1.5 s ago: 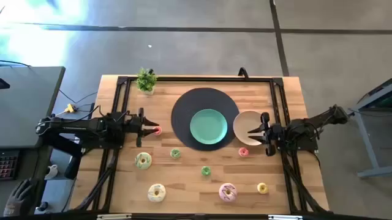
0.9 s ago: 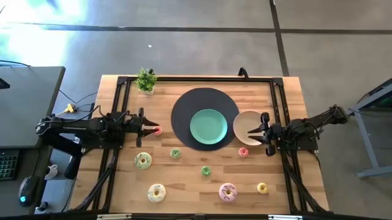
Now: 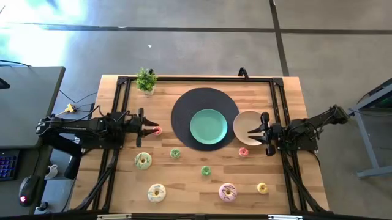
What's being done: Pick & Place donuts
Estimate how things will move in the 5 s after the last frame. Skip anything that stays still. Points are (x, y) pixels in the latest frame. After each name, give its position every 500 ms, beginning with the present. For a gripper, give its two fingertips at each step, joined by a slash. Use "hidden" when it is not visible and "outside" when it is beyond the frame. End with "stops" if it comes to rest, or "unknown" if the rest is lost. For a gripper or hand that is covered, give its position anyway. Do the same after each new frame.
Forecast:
small pink donut: (157, 131) (157, 131) (157, 131) (157, 131) (157, 131) (157, 131) (159, 130) (185, 122) (203, 128) (206, 130) (205, 132)
robot's left gripper: (159, 126)/(159, 131) (159, 126)/(159, 130) (159, 130)/(158, 134) (152, 118)/(152, 122) (154, 128)/(155, 131) (155, 131)/(157, 134) (159, 131)/(159, 132) (184, 123)/(184, 124) (203, 124)/(204, 126) (198, 122)/(200, 129) (175, 135)/(176, 140)
robot's right gripper: (248, 136)/(248, 133) (248, 136)/(248, 133) (248, 135)/(248, 132) (249, 138)/(249, 135) (251, 140)/(250, 137) (251, 127)/(251, 124) (251, 125)/(251, 121) stops

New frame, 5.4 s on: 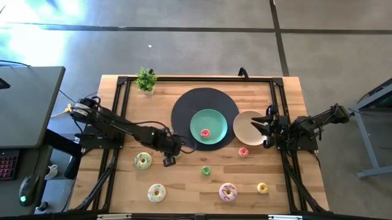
small pale green striped donut: (175, 153) (175, 153) (181, 152) (187, 143) (194, 135) (200, 127) stops
small pink donut: (243, 152) (243, 152) (243, 152) (243, 152) (243, 152) (243, 152) (243, 152) hidden hidden hidden (209, 124)
robot's left gripper: (174, 146)/(175, 151) (175, 147)/(176, 152) (183, 150)/(183, 151) (199, 128)/(199, 128) (197, 126)/(198, 127) (199, 122)/(201, 127) (206, 119)/(208, 125) (206, 124)/(208, 130) (207, 126)/(208, 132) (207, 126)/(208, 132) (205, 120)/(206, 127)
robot's right gripper: (251, 122)/(251, 119) (251, 122)/(251, 119) (251, 122)/(251, 119) (251, 121)/(251, 118) (249, 125)/(249, 122) (247, 130)/(248, 126) (237, 149)/(236, 146) (244, 155)/(243, 151) (243, 150)/(240, 145) (245, 151)/(243, 147) (224, 146)/(224, 146)

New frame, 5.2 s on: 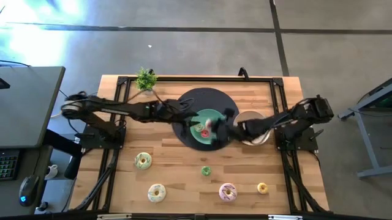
small pink donut: (209, 124) (211, 121) (210, 120) (209, 120) (209, 121) (210, 123) (212, 121) (215, 119) stops
small green donut: (206, 171) (206, 171) (206, 171) (206, 171) (206, 171) (206, 171) (206, 171) (206, 171) (206, 168) (207, 159) (216, 132)
robot's left gripper: (198, 115)/(200, 122) (190, 111)/(191, 118) (190, 111)/(192, 117) (195, 112)/(198, 118) (202, 117)/(204, 122) (199, 117)/(202, 123) (202, 117)/(204, 123) (193, 121)/(194, 127) (193, 127)/(193, 134) (191, 135)/(191, 142) (192, 133)/(192, 139)
robot's right gripper: (210, 122)/(210, 122) (212, 120)/(212, 120) (214, 121)/(215, 117) (206, 119)/(208, 115) (209, 123)/(210, 118) (211, 121)/(211, 116) (213, 135)/(213, 130) (207, 167)/(206, 161) (204, 175)/(204, 169) (205, 166)/(205, 165) (221, 123)/(221, 123)

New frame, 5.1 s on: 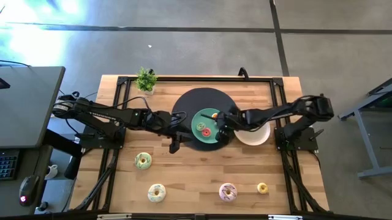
small yellow donut: (262, 188) (262, 188) (262, 188) hidden hidden hidden hidden (215, 129) stops
robot's right gripper: (218, 125)/(219, 125) (219, 126)/(220, 124) (224, 127)/(225, 122) (253, 174)/(253, 168) (264, 189)/(266, 184) (255, 189)/(255, 188) (216, 128)/(216, 127) (215, 129)/(215, 128) (213, 132)/(214, 127) (226, 161)/(225, 156) (230, 183)/(230, 178)

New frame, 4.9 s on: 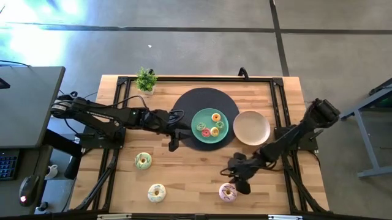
large pink striped donut: (228, 192) (228, 192) (227, 194) (236, 168) (245, 141) (249, 125) stops
robot's left gripper: (191, 129)/(191, 136) (191, 129)/(191, 136) (191, 129)/(191, 136) (193, 129)/(193, 136) (193, 129)/(194, 136) (193, 129)/(194, 136) (193, 132)/(193, 139) (193, 132)/(193, 139) (173, 139)/(172, 146) (149, 151)/(151, 157) (143, 161)/(146, 168)
robot's right gripper: (229, 183)/(229, 178) (228, 189)/(228, 184) (225, 190)/(224, 187) (232, 163)/(232, 163) (249, 121)/(250, 120) (250, 121)/(252, 120) (249, 123)/(252, 120) (245, 117)/(248, 114) (213, 143)/(213, 138) (209, 147)/(209, 141) (209, 146)/(209, 141)

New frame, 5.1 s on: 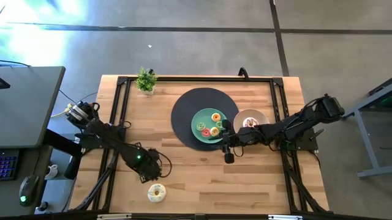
large green striped donut: hidden hidden hidden hidden hidden hidden (203, 160) (204, 161) (204, 160) (206, 157) (207, 153)
robot's left gripper: (142, 160)/(145, 167) (145, 165)/(146, 170) (144, 163)/(146, 171) (140, 164)/(142, 171) (162, 166)/(162, 167) (196, 166)/(196, 167) (201, 166)/(200, 168) (202, 166)/(201, 168) (202, 166)/(201, 167) (205, 159)/(204, 160) (208, 154)/(207, 155)
robot's right gripper: (209, 146)/(209, 141) (209, 146)/(208, 140) (209, 146)/(208, 140) (209, 146)/(208, 140) (211, 156)/(209, 151) (212, 162)/(210, 157) (211, 160)/(209, 154) (212, 161)/(210, 155) (213, 159)/(210, 153) (213, 159)/(210, 153) (210, 153)/(209, 149)

